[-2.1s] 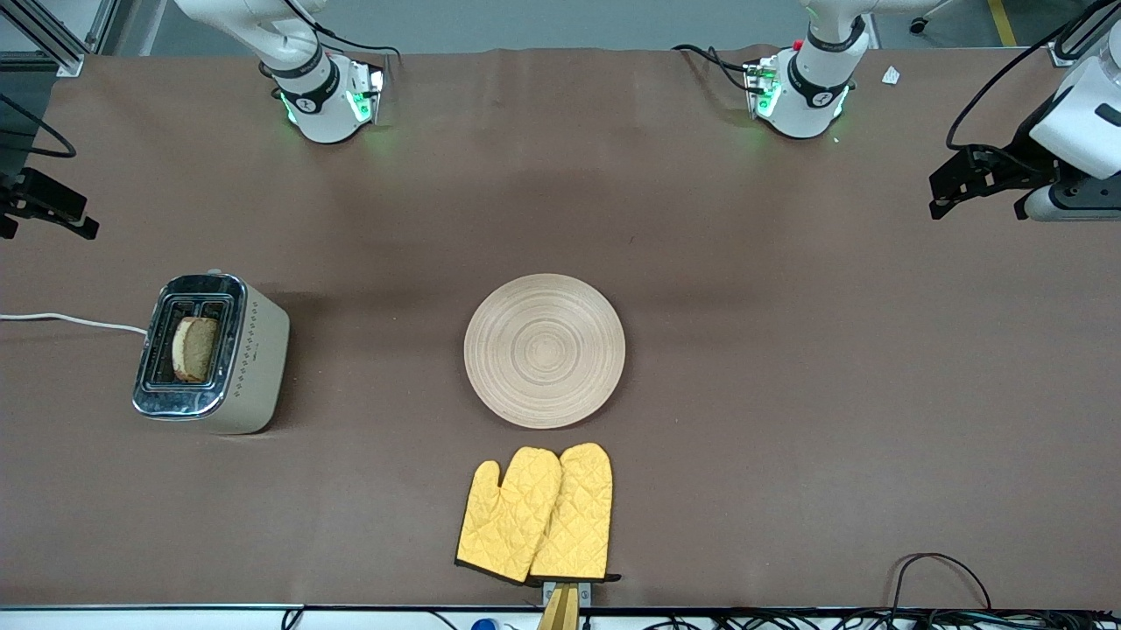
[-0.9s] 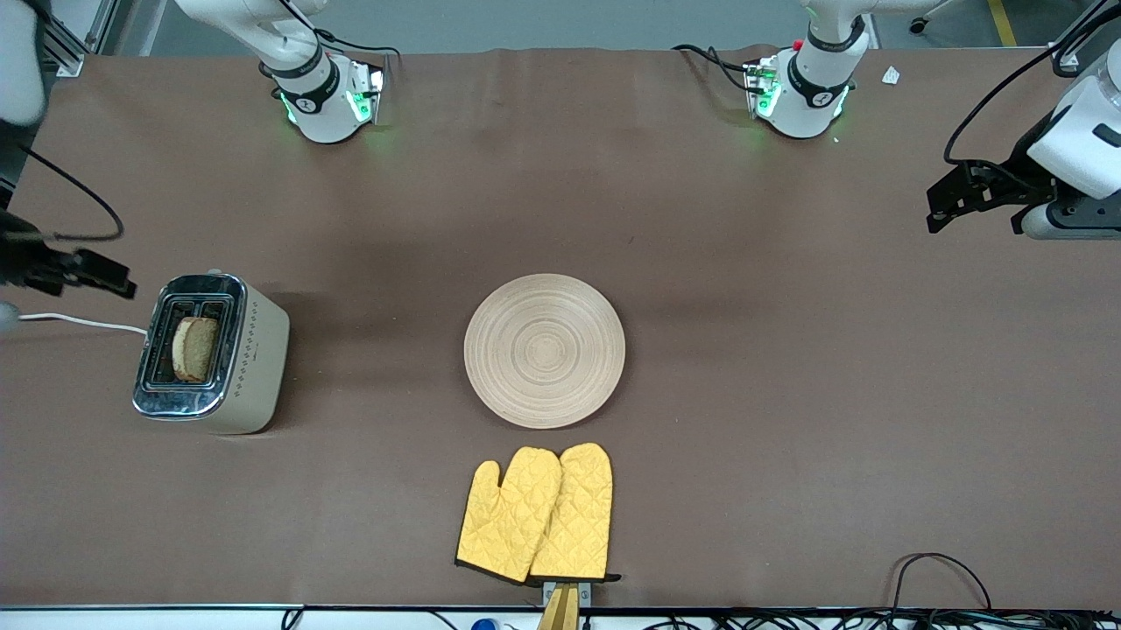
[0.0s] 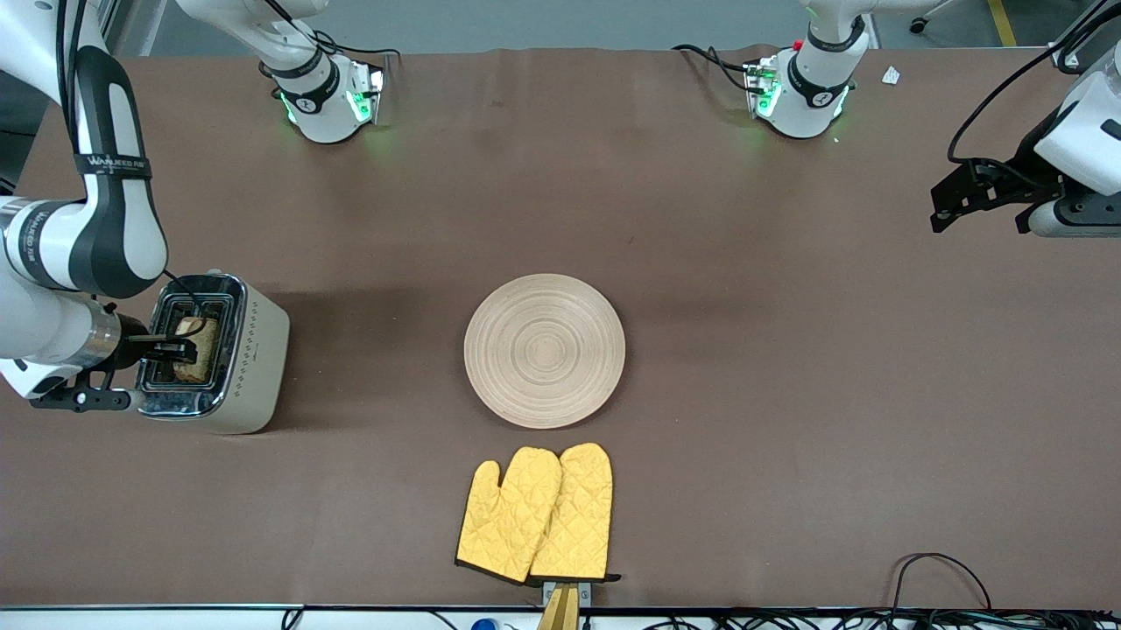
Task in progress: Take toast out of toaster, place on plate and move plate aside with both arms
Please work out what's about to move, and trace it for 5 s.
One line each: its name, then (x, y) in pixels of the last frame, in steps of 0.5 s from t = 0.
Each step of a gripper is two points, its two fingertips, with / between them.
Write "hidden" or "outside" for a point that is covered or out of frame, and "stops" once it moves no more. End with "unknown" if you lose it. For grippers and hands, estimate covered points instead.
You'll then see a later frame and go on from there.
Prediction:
slice of toast: (194, 348) (193, 344) (205, 330) (343, 327) (485, 344) (525, 356) (559, 360) stops
robot's left gripper: (937, 226)/(1015, 227) (938, 226)/(1016, 227) (940, 226)/(1018, 227) (943, 227)/(1021, 227) (944, 229)/(1022, 229) (944, 229)/(1022, 229) (918, 239)/(987, 243) (823, 314)/(870, 319) (701, 361)/(732, 368) (653, 356)/(670, 364) (628, 356)/(640, 363)
robot's right gripper: (164, 355)/(191, 356) (167, 346)/(175, 346) (132, 325)/(142, 325) (325, 321)/(334, 321) (471, 325)/(479, 327) (497, 335)/(523, 346) (433, 361)/(486, 379) (182, 369)/(242, 381) (65, 318)/(126, 325) (15, 234)/(88, 238) (15, 221)/(89, 223)

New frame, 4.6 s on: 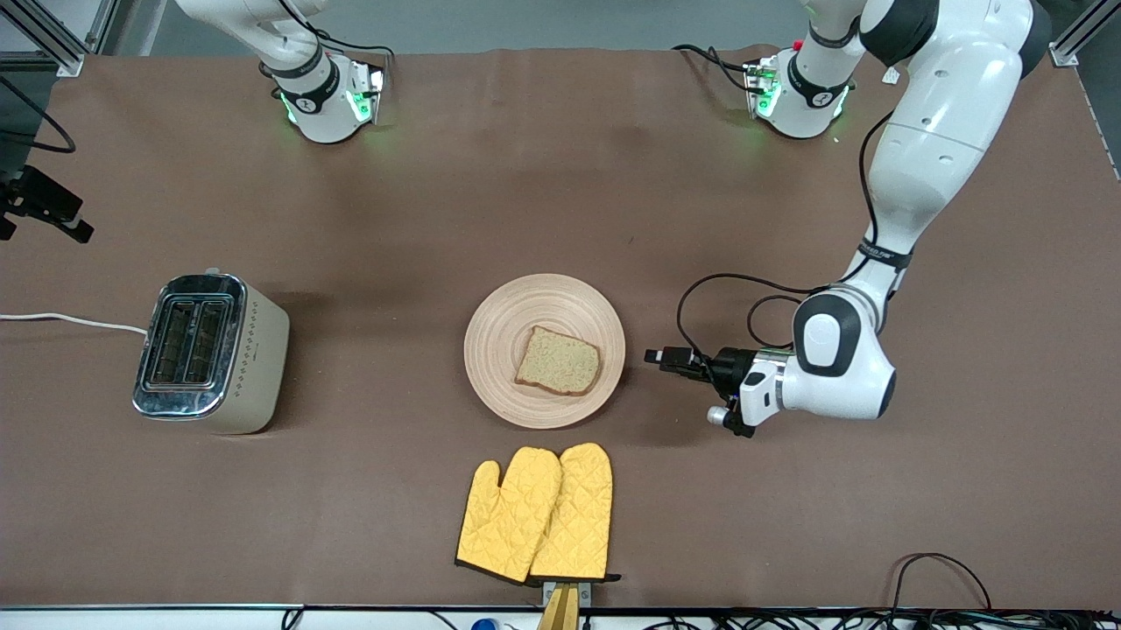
slice of toast: (559, 360) (557, 360) (556, 360) (574, 368) (645, 397) (716, 426) (772, 426) (818, 413) stops
round wooden plate: (545, 350) (543, 350) (542, 350) (559, 358) (628, 388) (696, 417) (753, 418) (802, 406) stops
robot's left gripper: (644, 354)/(658, 362) (624, 356)/(635, 363) (608, 352)/(617, 358) (610, 356)/(612, 357) (624, 382)/(626, 383) (749, 408)/(750, 409) (866, 395)/(866, 396) (878, 385)/(878, 386) (888, 383)/(891, 385) (937, 390)/(954, 394) (954, 381)/(996, 383)
robot's right gripper: (13, 233)/(86, 236) (20, 216)/(95, 218) (23, 204)/(100, 205) (28, 200)/(104, 200) stops

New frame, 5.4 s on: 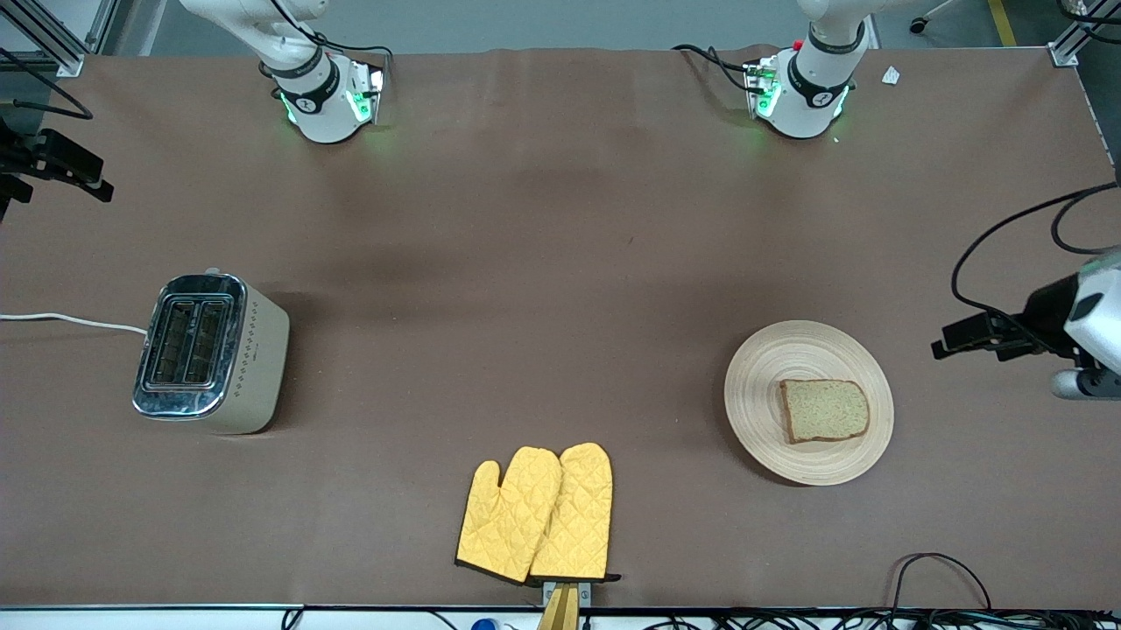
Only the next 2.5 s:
robot's left gripper: (937, 352)/(995, 354) (885, 318)/(955, 323) (911, 243)/(988, 247) (909, 205)/(985, 208) (901, 195)/(977, 199) (910, 206)/(986, 210)

